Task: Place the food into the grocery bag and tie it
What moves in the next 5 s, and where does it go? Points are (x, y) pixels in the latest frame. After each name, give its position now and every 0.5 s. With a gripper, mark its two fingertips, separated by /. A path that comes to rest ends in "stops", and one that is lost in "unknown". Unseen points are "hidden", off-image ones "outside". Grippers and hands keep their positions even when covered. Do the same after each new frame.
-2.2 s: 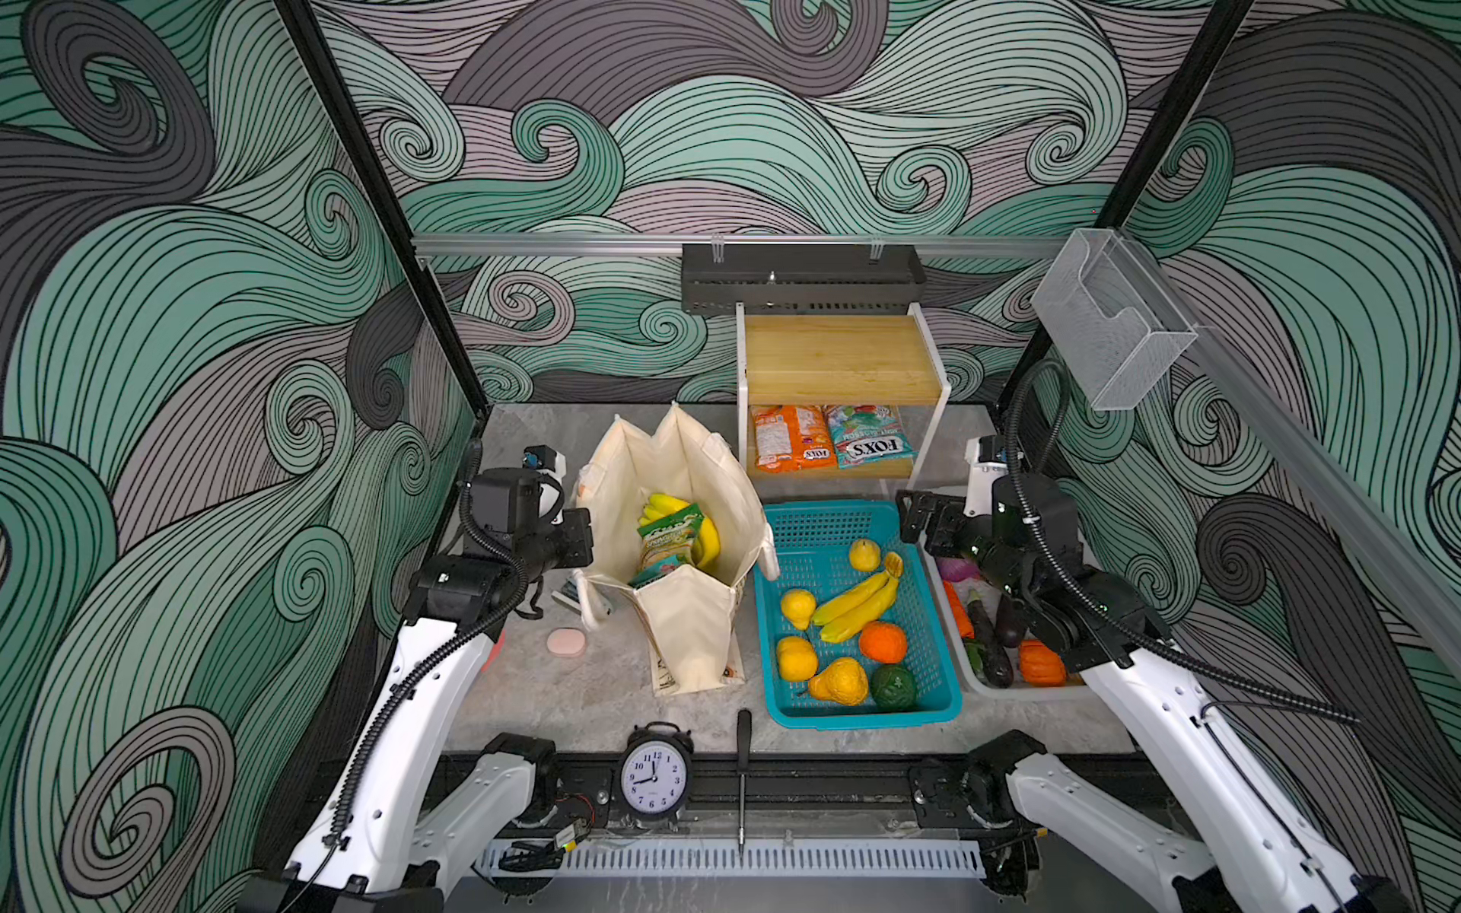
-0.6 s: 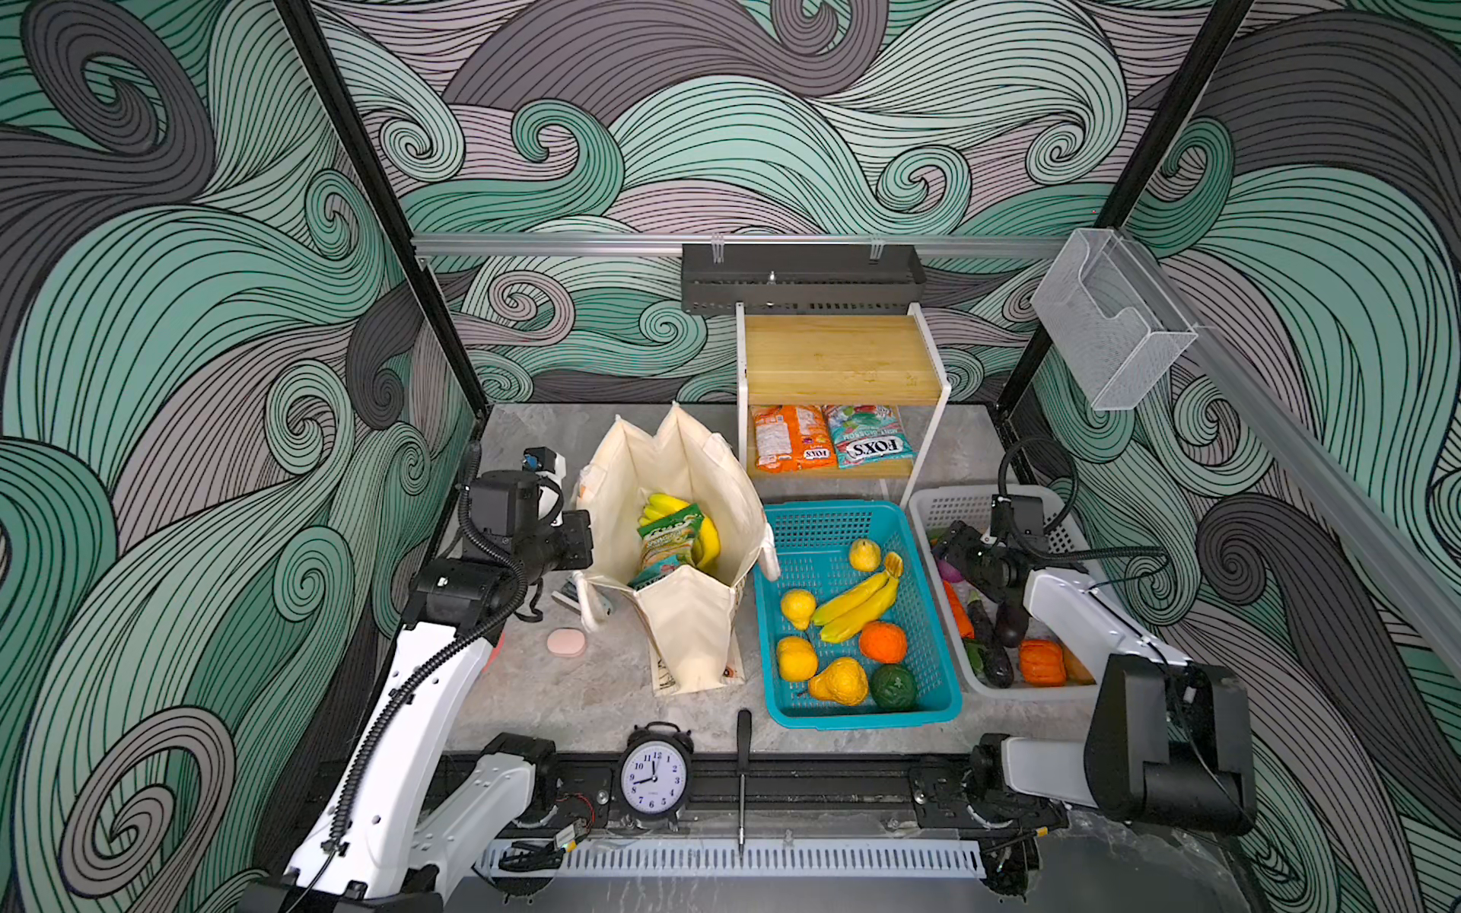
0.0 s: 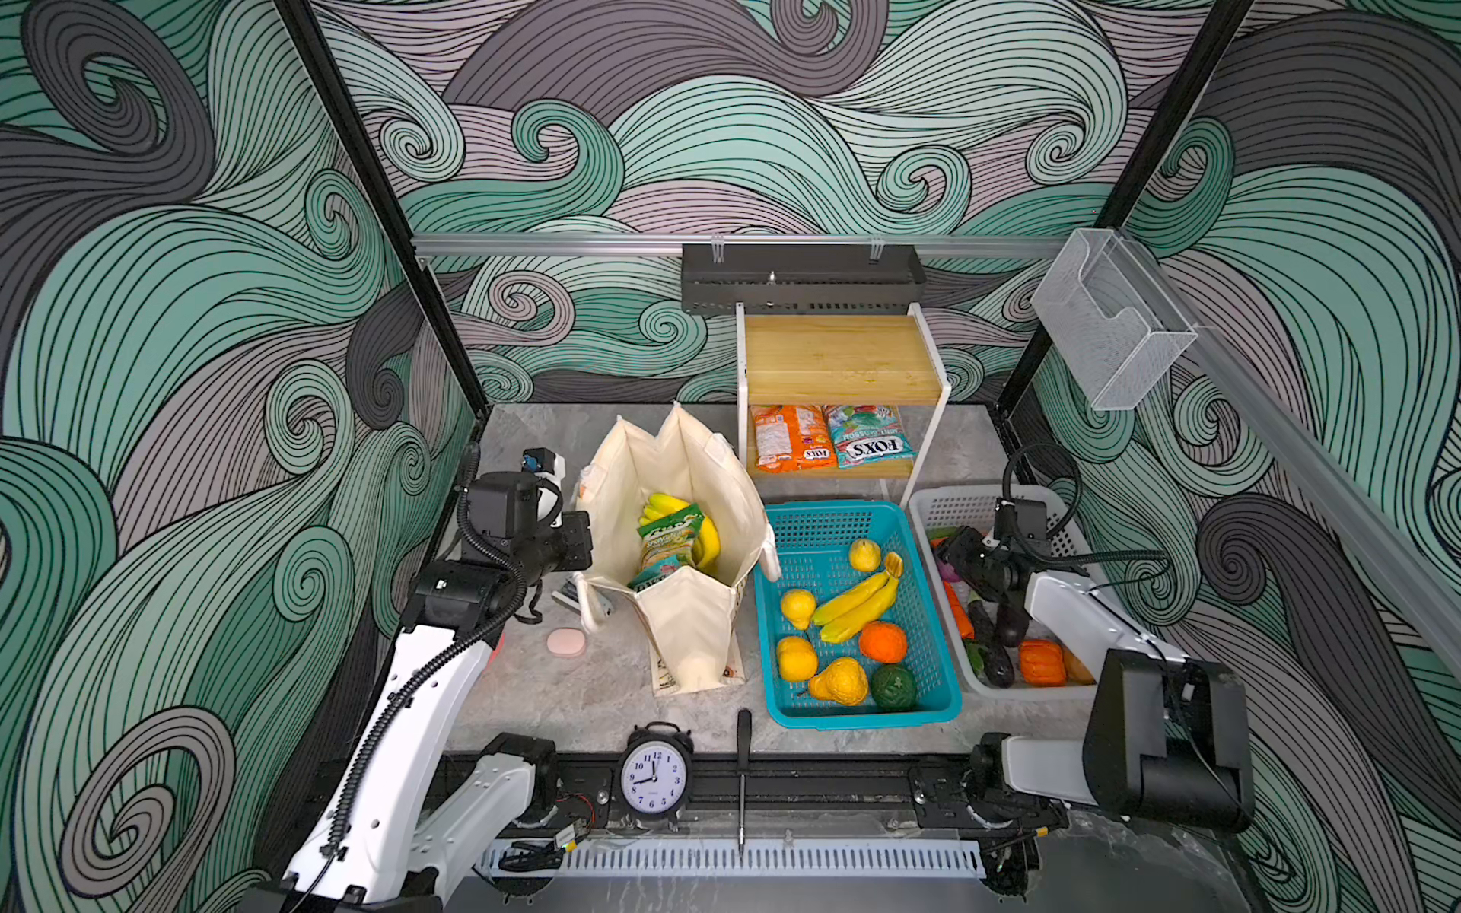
purple onion: (957, 561) (966, 541) (958, 517) (898, 491) (802, 481) (697, 490) (657, 517) (652, 524) stops
robot's right gripper: (941, 546)/(966, 569) (953, 528)/(977, 550) (955, 507)/(977, 527) (892, 482)/(911, 492) (792, 482)/(812, 478) (679, 495)/(705, 484) (642, 524)/(672, 510) (650, 531)/(681, 515) (650, 532)/(683, 517) (646, 520)/(701, 497) (782, 500)/(842, 480)

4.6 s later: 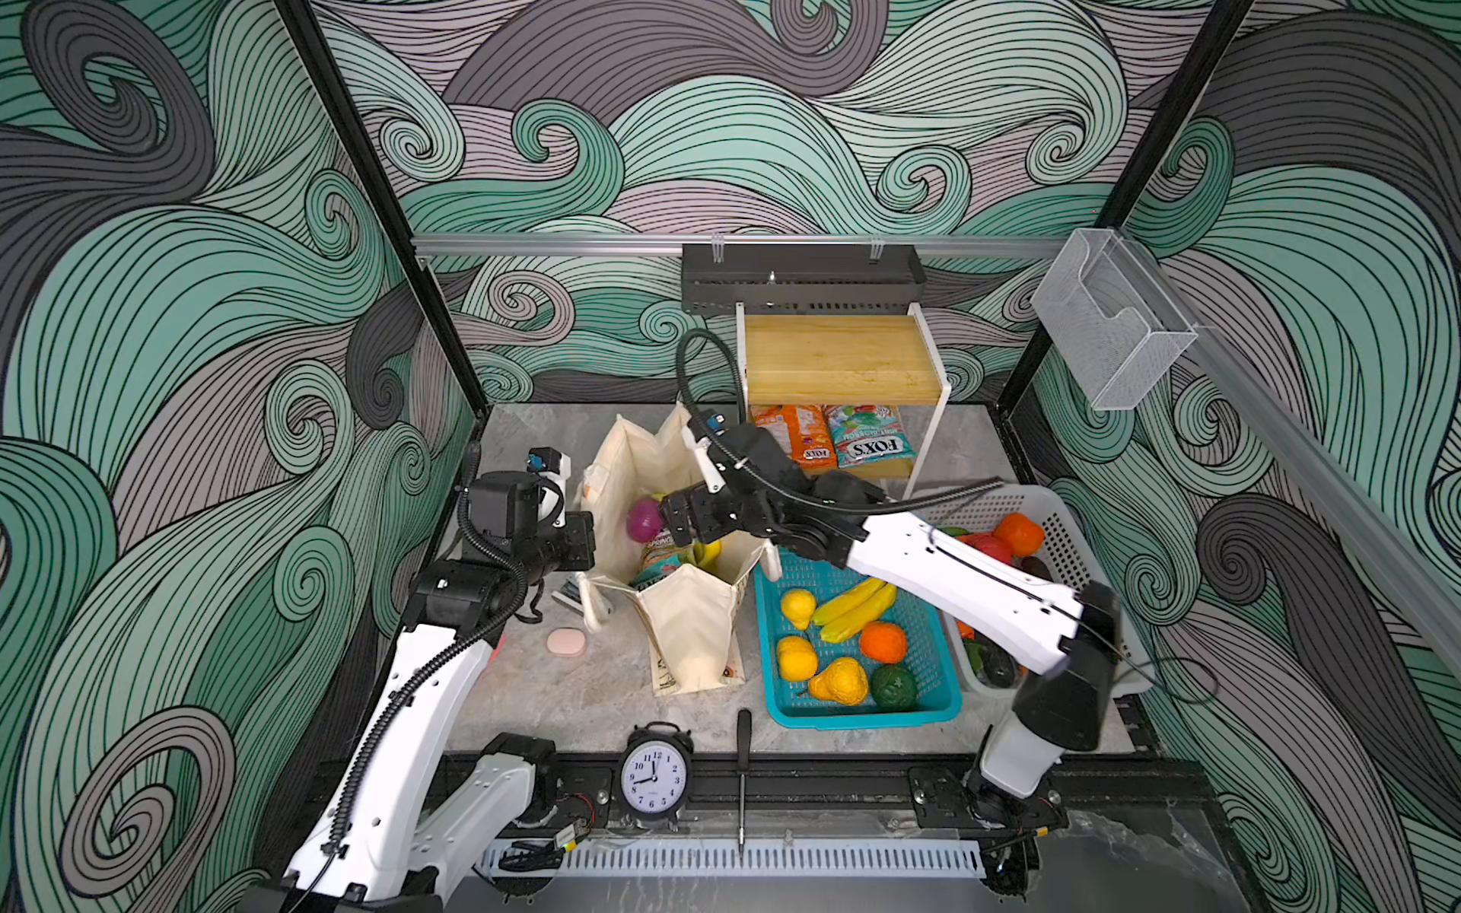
robot's right gripper: (659, 510)/(715, 486) (815, 502)/(876, 487) (922, 498)/(987, 510) (957, 511)/(997, 556) (960, 521)/(971, 565) (945, 529)/(954, 574) (947, 528)/(953, 564) (937, 522)/(948, 554) (928, 537)/(938, 565) (927, 536)/(933, 555) (933, 532)/(938, 548)

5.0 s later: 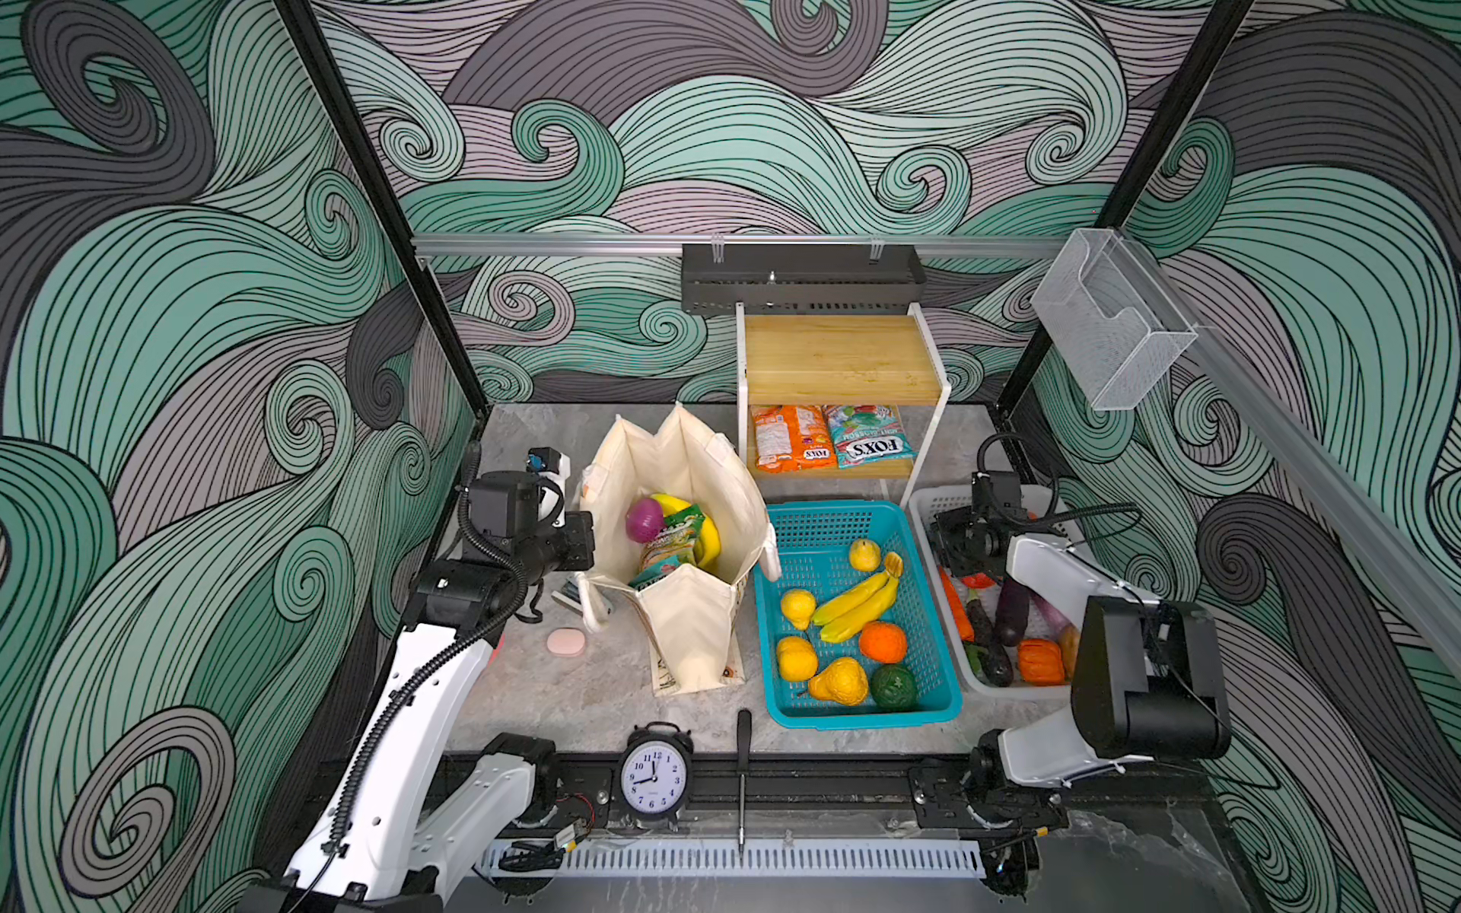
orange carrot with green top: (963, 534) (966, 523) (969, 511) (972, 500) (925, 465) (790, 443) (714, 477) (667, 509) (651, 529) (653, 548) (653, 546)
robot's right gripper: (933, 532)/(938, 548) (938, 528)/(942, 544) (939, 519)/(943, 534) (942, 500)/(947, 515) (899, 482)/(908, 492) (775, 485)/(788, 486) (686, 516)/(700, 510) (683, 558)/(696, 547) (672, 573)/(683, 562) (682, 591)/(693, 580) (676, 590)/(692, 577)

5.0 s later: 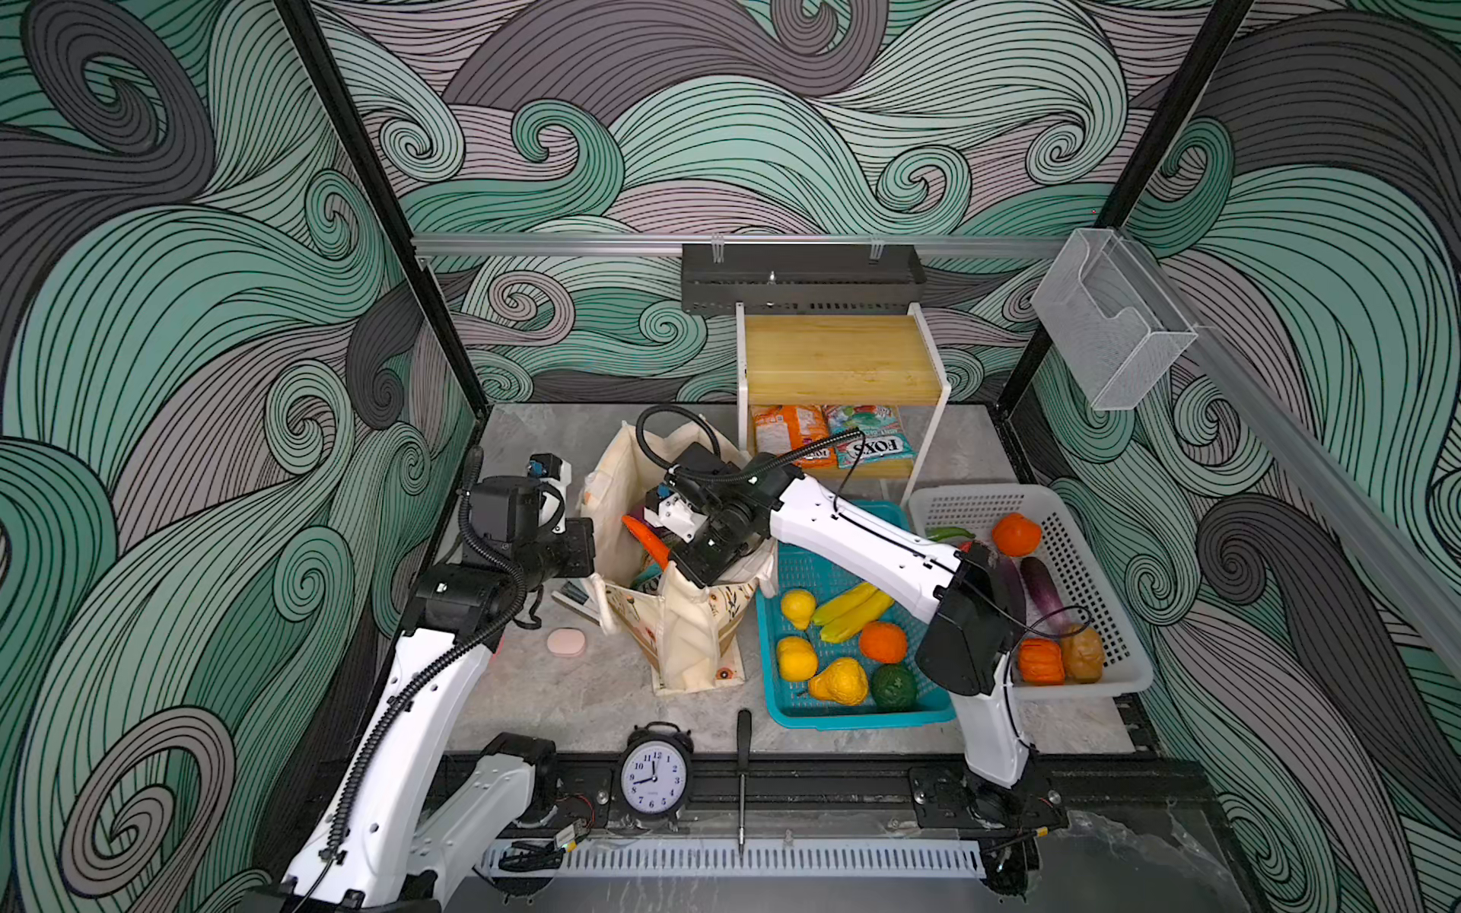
orange carrot with green top: (653, 546) (644, 584) (644, 586) (643, 586) (640, 585) stops
robot's right gripper: (676, 590)/(692, 577) (662, 590)/(703, 559) (672, 545)/(719, 509) (749, 506)/(802, 480) (788, 512)/(832, 521) (765, 539)/(789, 552) (757, 555)/(760, 557) (770, 541)/(773, 542) (779, 508)/(802, 517) (757, 523)/(758, 523) (767, 513)/(768, 513)

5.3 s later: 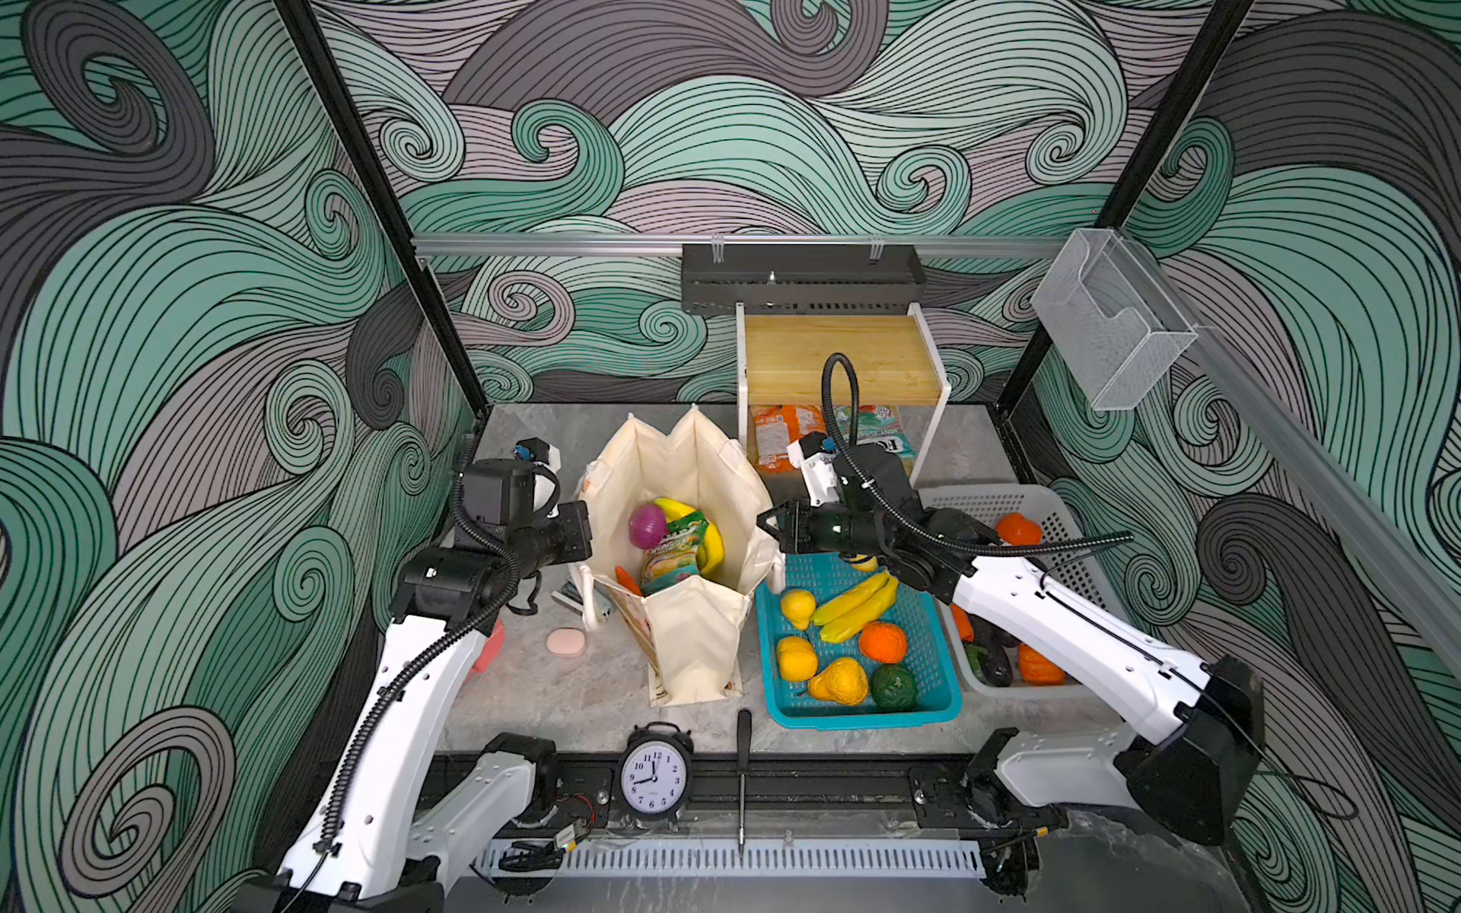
robot's left gripper: (584, 519)/(585, 519) (533, 503)/(593, 491) (514, 570)/(555, 549) (580, 584)/(593, 571) (544, 548)/(546, 546) (556, 514)/(568, 506) (554, 482)/(557, 480) (552, 493)/(555, 491) (551, 498)/(554, 496) (551, 496)/(554, 495) (556, 487)/(559, 485)
robot's right gripper: (757, 522)/(758, 522) (762, 519)/(763, 519) (763, 520)/(764, 520) (763, 520)/(763, 520) (764, 520)/(765, 520) (763, 520)/(764, 520) (756, 518)/(772, 518) (798, 515)/(831, 522) (756, 553)/(779, 562) (777, 557)/(778, 558) (830, 490)/(832, 490)

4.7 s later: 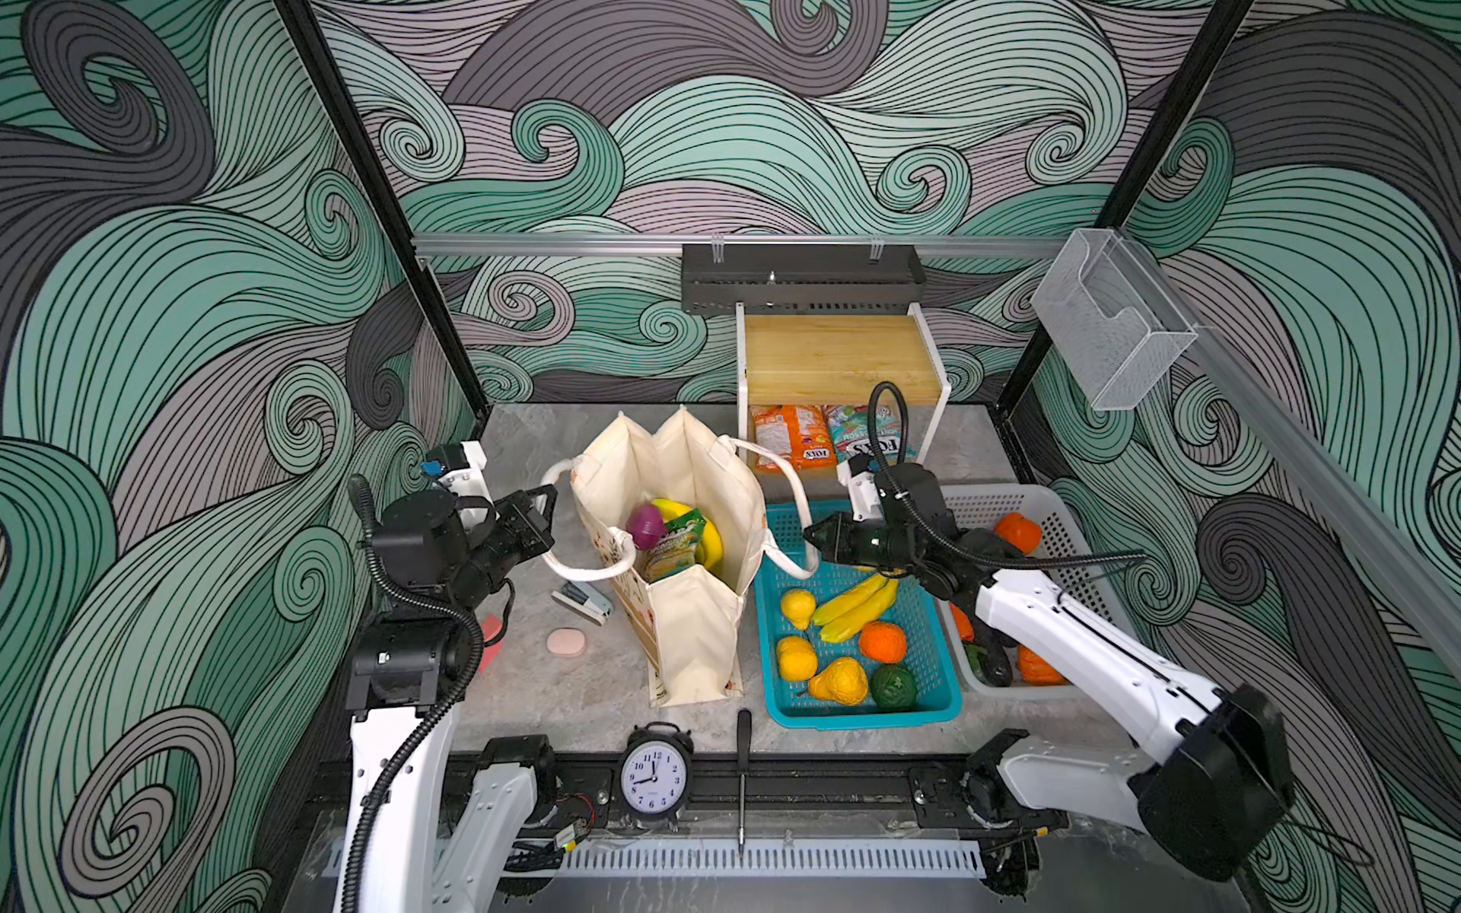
robot's left gripper: (550, 491)/(553, 490) (563, 477)/(566, 475) (581, 449)/(584, 446) (612, 439)/(619, 436) (624, 446)/(633, 445) (612, 458)/(637, 457) (539, 463)/(589, 449) (575, 451)/(606, 418) (597, 452)/(610, 432) (609, 431)/(610, 429) (611, 433)/(612, 432)
robot's right gripper: (804, 535)/(806, 536) (821, 480)/(823, 480) (723, 492)/(725, 490) (652, 511)/(654, 510) (626, 517)/(627, 515) (595, 480)/(596, 479) (612, 481)/(613, 480) (622, 490)/(622, 489) (620, 502)/(621, 501) (626, 505)/(634, 494) (676, 496)/(693, 473)

